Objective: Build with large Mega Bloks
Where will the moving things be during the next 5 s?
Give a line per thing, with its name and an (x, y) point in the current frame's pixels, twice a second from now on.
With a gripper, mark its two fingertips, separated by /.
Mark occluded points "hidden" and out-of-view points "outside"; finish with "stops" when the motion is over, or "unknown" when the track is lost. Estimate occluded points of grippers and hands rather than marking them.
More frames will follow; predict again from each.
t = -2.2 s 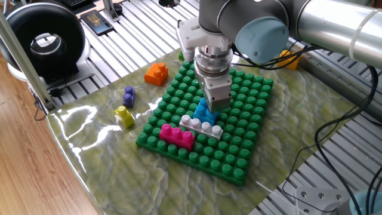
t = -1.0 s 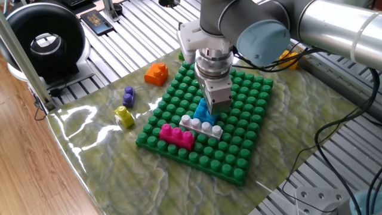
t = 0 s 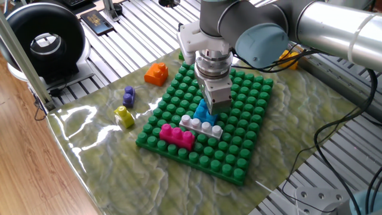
gripper: (209, 110)/(205, 98) (208, 108)/(203, 96) (211, 102)/(205, 91) (207, 101)/(201, 91) (205, 103)/(199, 93) (208, 107)/(201, 97) (208, 108)/(201, 98) (208, 109)/(201, 99) (208, 110)/(202, 100) (209, 108)/(203, 97) (207, 105)/(201, 94)

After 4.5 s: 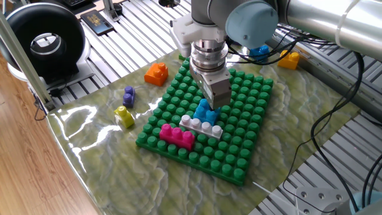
gripper: (209, 108)/(203, 98) (208, 105)/(201, 94) (206, 106)/(200, 95) (207, 108)/(200, 97) (208, 109)/(201, 98) (208, 111)/(202, 100) (208, 111)/(202, 100) (207, 110)/(201, 99) (208, 105)/(201, 94) (209, 99)/(204, 89) (198, 89)/(199, 83)

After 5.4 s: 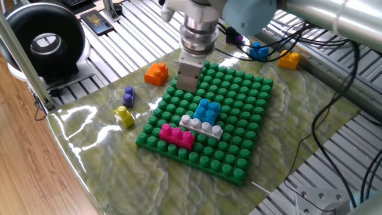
gripper: (189, 87)/(191, 82) (191, 91)/(194, 86) (188, 92)/(192, 88) (173, 81)/(181, 73) (167, 79)/(172, 75) (167, 80)/(173, 74) (159, 79)/(167, 71) (149, 75)/(158, 67) (144, 77)/(155, 68) (144, 75)/(156, 63) (149, 72)/(159, 59)

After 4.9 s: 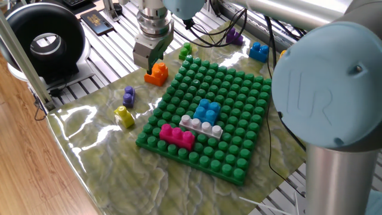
gripper: (149, 72)/(159, 59) (149, 71)/(160, 58) (154, 73)/(165, 60) (152, 72)/(164, 60) (148, 67)/(160, 56) (148, 72)/(161, 56) (148, 73)/(162, 56) (149, 73)/(163, 57) (153, 70)/(166, 53) (165, 60)/(172, 47) (169, 53)/(175, 40)

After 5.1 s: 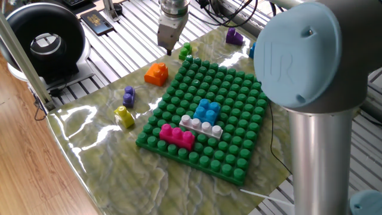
gripper: (167, 53)/(174, 41) (166, 54)/(175, 43) (174, 55)/(182, 43) (176, 53)/(184, 37) (174, 54)/(182, 39) (178, 54)/(183, 43) (179, 55)/(185, 44) (178, 57)/(184, 46) (178, 57)/(184, 46) (179, 55)/(184, 48) (182, 53)/(184, 49)

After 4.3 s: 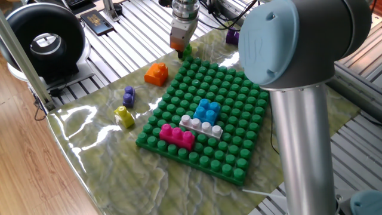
small light green block: (186, 52) (185, 50) (184, 48) (183, 47) (183, 48) (184, 51) (182, 49) (188, 52) (197, 56) (202, 60) (204, 63)
gripper: (178, 57)/(184, 46) (181, 54)/(184, 49) (182, 52)/(184, 48) (178, 47)/(180, 43) (177, 48)/(180, 44) (179, 53)/(182, 49) (175, 51)/(178, 48) (177, 50)/(180, 46) (190, 53)/(193, 49) (196, 60)/(199, 56) (198, 63)/(201, 59)

